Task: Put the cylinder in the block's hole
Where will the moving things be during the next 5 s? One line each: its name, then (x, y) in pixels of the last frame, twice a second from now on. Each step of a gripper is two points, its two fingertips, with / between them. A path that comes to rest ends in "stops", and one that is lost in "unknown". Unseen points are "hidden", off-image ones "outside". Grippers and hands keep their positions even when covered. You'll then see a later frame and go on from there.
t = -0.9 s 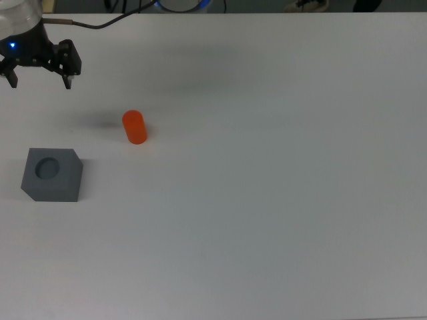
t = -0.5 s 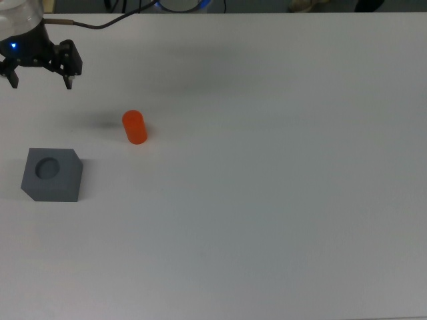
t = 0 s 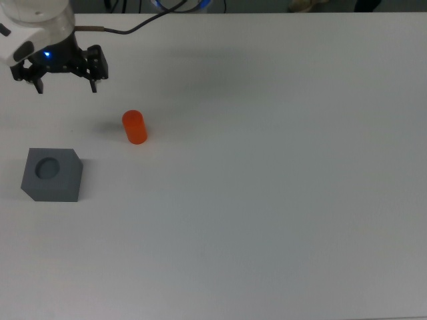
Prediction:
orange cylinder: (135, 127) (135, 127) (135, 127) (135, 127) (135, 128) (106, 134) (57, 151) (37, 156) (32, 154) (35, 155) (40, 157)
gripper: (43, 90)/(92, 89) (69, 99)/(115, 96) (101, 97)/(143, 92) (114, 121)/(153, 114) (124, 124)/(144, 120) (105, 129)/(128, 126) (31, 138)/(57, 139) (24, 147)/(49, 149) (18, 144)/(43, 147) (22, 146)/(47, 148) (27, 148)/(52, 150)

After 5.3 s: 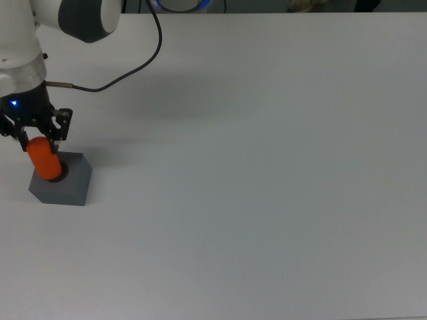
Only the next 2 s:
orange cylinder: (44, 158) (46, 159) (53, 161) (55, 163) (55, 165)
gripper: (30, 149)/(55, 151) (31, 149)/(56, 151) (39, 152)/(64, 153) (29, 149)/(75, 151) (30, 105)/(79, 105)

